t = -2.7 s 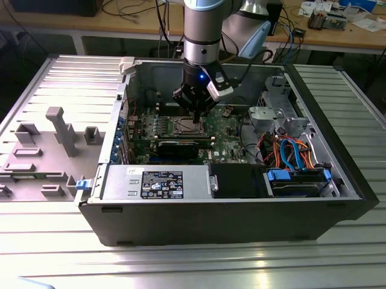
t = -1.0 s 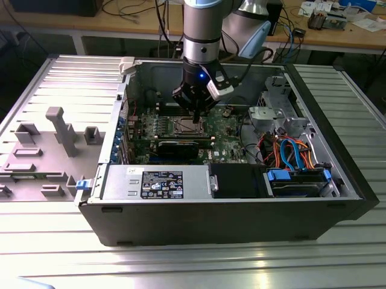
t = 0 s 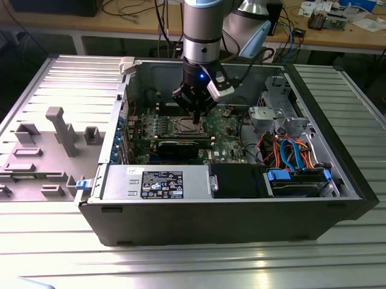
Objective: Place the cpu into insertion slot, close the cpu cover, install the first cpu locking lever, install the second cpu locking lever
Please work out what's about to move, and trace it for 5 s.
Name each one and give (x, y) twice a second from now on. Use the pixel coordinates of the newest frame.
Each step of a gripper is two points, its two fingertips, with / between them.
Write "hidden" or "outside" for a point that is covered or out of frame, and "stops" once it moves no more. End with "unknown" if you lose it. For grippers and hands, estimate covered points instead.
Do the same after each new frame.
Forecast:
gripper: (196, 121)/(196, 121) (196, 120)/(196, 120) (196, 121)/(196, 121) (197, 124)/(196, 124) (196, 127)/(196, 127) (194, 128)/(194, 128) stops

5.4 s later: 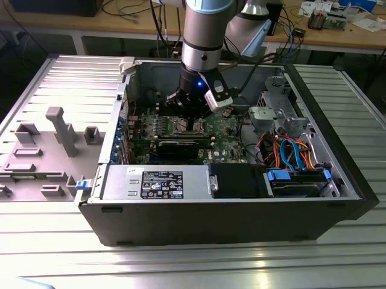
gripper: (190, 128)/(190, 128) (190, 129)/(189, 129) (188, 129)/(188, 129) (188, 130)/(188, 130) (187, 129)/(187, 129) (185, 131)/(185, 131) (184, 131)/(183, 131) (181, 133)/(181, 133) stops

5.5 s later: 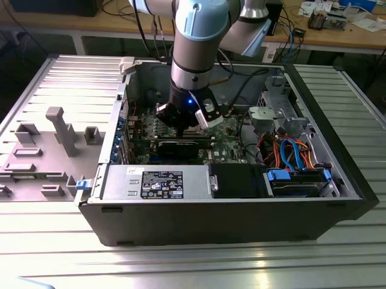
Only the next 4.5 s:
gripper: (180, 134)/(180, 134) (180, 134)/(179, 134) (180, 133)/(179, 133) (180, 135)/(179, 135) (180, 133)/(180, 133) (180, 129)/(180, 129) stops

